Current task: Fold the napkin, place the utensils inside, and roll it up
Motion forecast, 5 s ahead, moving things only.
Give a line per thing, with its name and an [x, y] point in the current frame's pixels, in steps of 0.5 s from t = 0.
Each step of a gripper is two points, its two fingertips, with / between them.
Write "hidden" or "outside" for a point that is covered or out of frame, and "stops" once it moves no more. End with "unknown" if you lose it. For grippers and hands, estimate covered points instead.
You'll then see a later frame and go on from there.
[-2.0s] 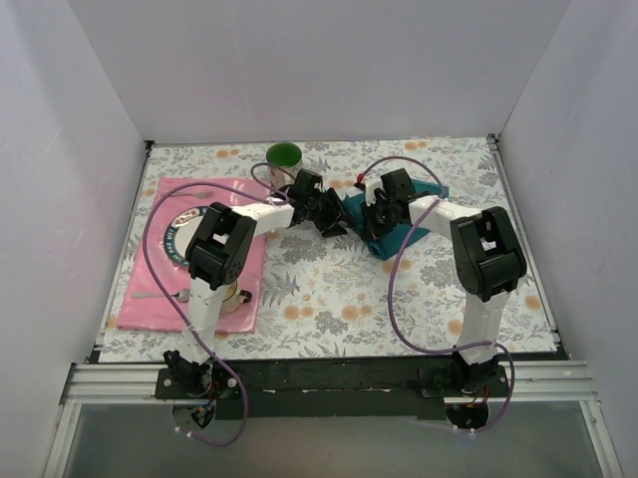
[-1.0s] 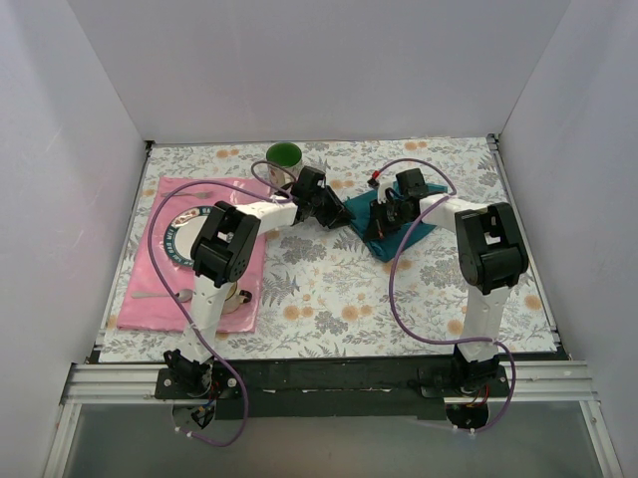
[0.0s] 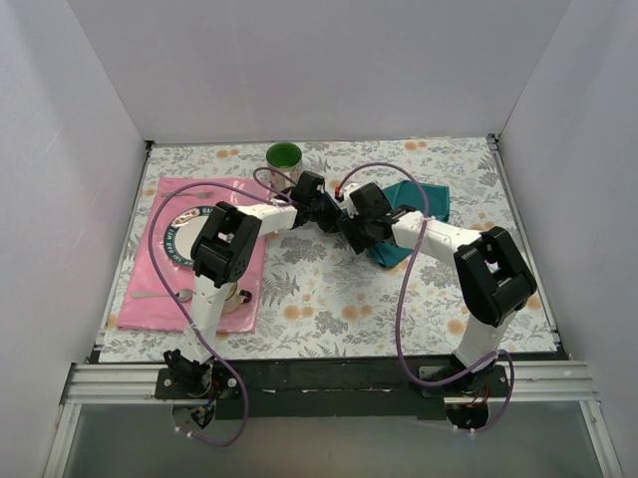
teal cloth napkin: [401, 218] [402, 218] [402, 217] [402, 215] [399, 212] [391, 218] [386, 223] stops
robot's left gripper: [354, 226]/[355, 225] [355, 226]/[356, 224] [355, 226]/[356, 224] [354, 226]/[356, 224] [337, 225]/[348, 215] [335, 227]/[344, 221] [346, 235]/[351, 232] [353, 229]/[356, 226] [352, 230]/[358, 227] [349, 223]/[351, 222] [352, 234]/[354, 233]
robot's right gripper: [356, 245]/[373, 232] [360, 244]/[375, 232] [368, 238]/[379, 228] [372, 233]/[372, 233] [367, 227]/[367, 227] [358, 229]/[358, 229] [355, 239]/[355, 239] [356, 245]/[356, 245] stops

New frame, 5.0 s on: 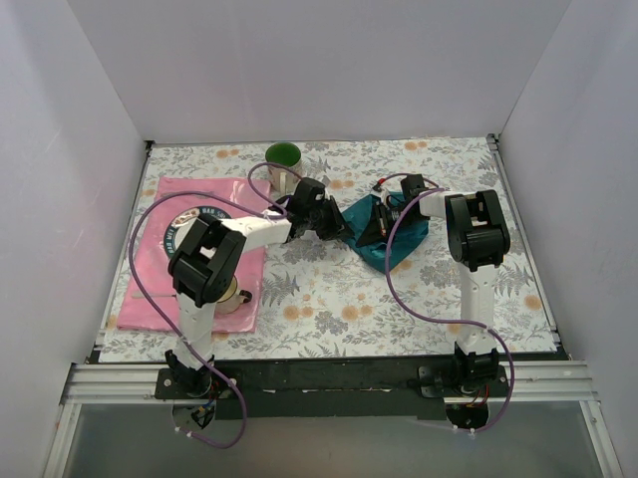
robot's right gripper: [357, 246]/[357, 246] [357, 246]/[357, 246] [358, 246]/[358, 246] [365, 234]/[371, 235] [368, 232]/[376, 228] [378, 253]/[378, 253] [390, 252]/[390, 252] [367, 242]/[372, 240] stops

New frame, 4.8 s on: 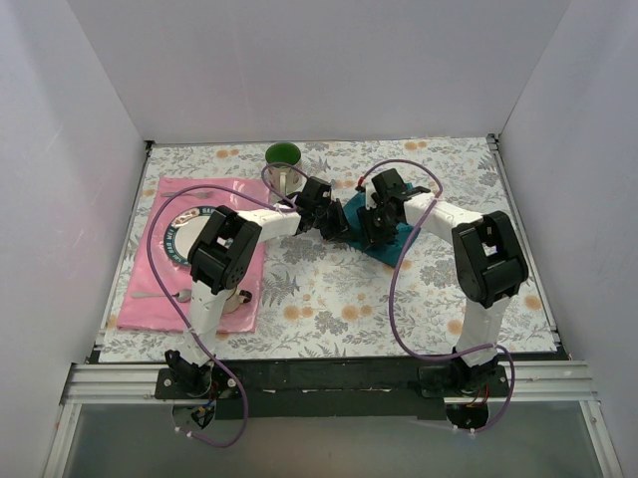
teal cloth napkin: [380, 224] [378, 223] [374, 223] [375, 223] [375, 223] [373, 224] [370, 227] [368, 239] stops
robot's left gripper: [355, 239]/[356, 238] [355, 239]/[356, 238] [352, 234]/[360, 232] [340, 233]/[343, 232] [336, 235]/[339, 234] [342, 228]/[345, 228] [340, 222]/[351, 221] [338, 241]/[341, 240] [350, 244]/[352, 243] [346, 251]/[347, 250] [341, 249]/[343, 248]
robot's right gripper: [364, 247]/[371, 245] [371, 244]/[373, 244] [376, 243]/[376, 243] [376, 243]/[376, 243] [376, 243]/[376, 243] [375, 243]/[375, 243] [371, 245]/[371, 245] [360, 258]/[360, 258] [357, 259]/[357, 259] [358, 259]/[358, 259] [339, 260]/[350, 252]

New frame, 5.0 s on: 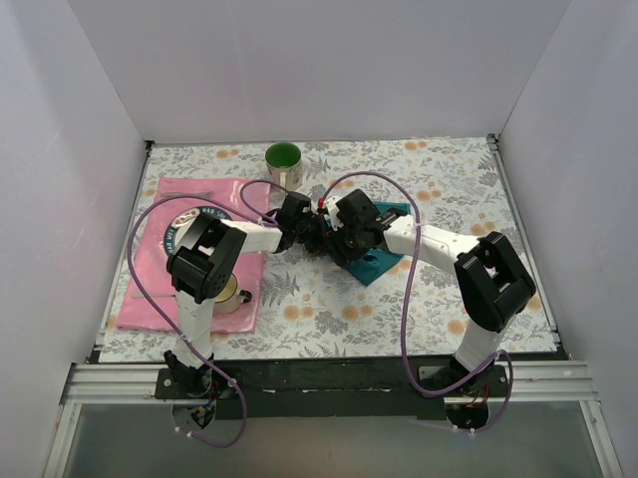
teal cloth napkin: [367, 240] [367, 239] [367, 238] [356, 237] [346, 244] [348, 249] [350, 251] [353, 254] [357, 258] stops
robot's left gripper: [341, 249]/[342, 248] [340, 249]/[341, 248] [338, 249]/[339, 248] [325, 233]/[333, 229] [296, 224]/[315, 210] [299, 252]/[316, 235] [309, 260]/[316, 252] [313, 257]/[315, 255] [314, 264]/[317, 262] [313, 269]/[316, 267] [309, 272]/[320, 261]
robot's right gripper: [338, 262]/[349, 253] [341, 268]/[349, 260] [343, 263]/[347, 260] [331, 262]/[335, 260] [323, 267]/[326, 266] [326, 269]/[328, 269] [326, 271]/[328, 271] [328, 271]/[330, 271] [323, 269]/[334, 262] [319, 284]/[328, 276] [324, 278]/[326, 276]

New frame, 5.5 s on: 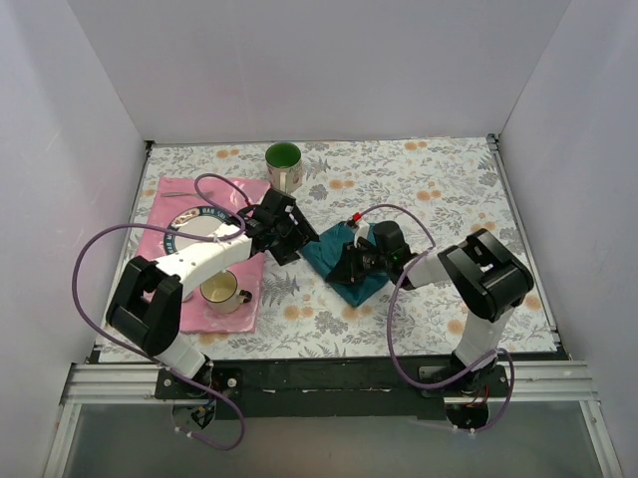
robot's left gripper: [299, 256]/[318, 240] [314, 271]/[330, 256] [322, 281]/[335, 267] [329, 274]/[332, 270] [328, 275]/[332, 271] [327, 276]/[331, 272] [312, 278]/[324, 265] [303, 278]/[324, 255] [318, 263]/[321, 260] stops
robot's right gripper: [328, 278]/[329, 277] [334, 281]/[335, 281] [334, 281]/[335, 282] [334, 277]/[337, 277] [321, 275]/[340, 261] [328, 288]/[338, 280] [328, 280]/[331, 277] [327, 274]/[329, 273] [329, 280]/[331, 280] [326, 273]/[338, 264] [321, 287]/[333, 275]

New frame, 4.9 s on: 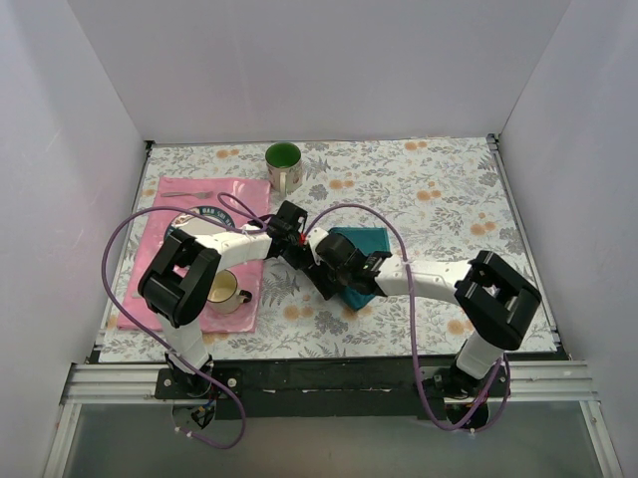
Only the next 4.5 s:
robot's left gripper: [318, 265]/[321, 262] [315, 270]/[323, 261] [308, 273]/[328, 255] [321, 267]/[328, 260] [324, 265]/[328, 261] [324, 265]/[328, 262] [321, 266]/[329, 258] [309, 267]/[328, 254] [321, 262]/[334, 253] [324, 262]/[329, 258]
robot's right gripper: [319, 287]/[333, 273] [329, 280]/[331, 278] [328, 273]/[330, 272] [332, 278]/[333, 279] [331, 273]/[338, 272] [324, 281]/[339, 269] [333, 275]/[334, 274] [335, 271]/[336, 271] [334, 274]/[334, 274] [335, 270]/[345, 267]

